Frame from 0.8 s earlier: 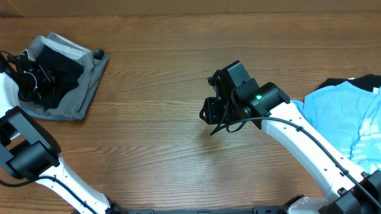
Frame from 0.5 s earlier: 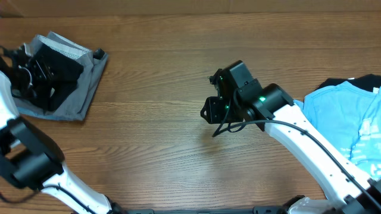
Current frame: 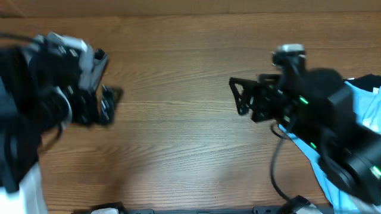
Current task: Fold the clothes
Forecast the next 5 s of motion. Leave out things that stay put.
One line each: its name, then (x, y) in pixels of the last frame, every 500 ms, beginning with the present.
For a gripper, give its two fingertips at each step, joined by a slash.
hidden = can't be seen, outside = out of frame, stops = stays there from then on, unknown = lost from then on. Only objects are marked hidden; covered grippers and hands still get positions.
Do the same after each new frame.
robot's left gripper: (82, 80)/(122, 92) (69, 114)/(116, 121) (69, 114)/(116, 120) (69, 114)/(116, 120) (69, 114)/(116, 120) (69, 114)/(116, 120) (69, 114)/(116, 120) (69, 114)/(116, 120) (69, 114)/(116, 120) (70, 112)/(116, 118) (69, 94)/(115, 101)
robot's right gripper: (232, 85)/(262, 80) (249, 97)/(285, 90) (247, 102)/(282, 94) (301, 85)/(342, 90) (270, 119)/(307, 108) (260, 132)/(293, 121) (253, 131)/(283, 122) stops

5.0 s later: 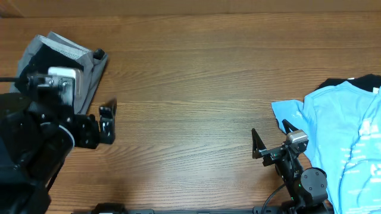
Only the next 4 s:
robot's left gripper: (69, 94)/(115, 101) (90, 99)/(130, 108) (99, 127)/(136, 136) (110, 129)/(143, 137) (114, 128)/(145, 136) stops

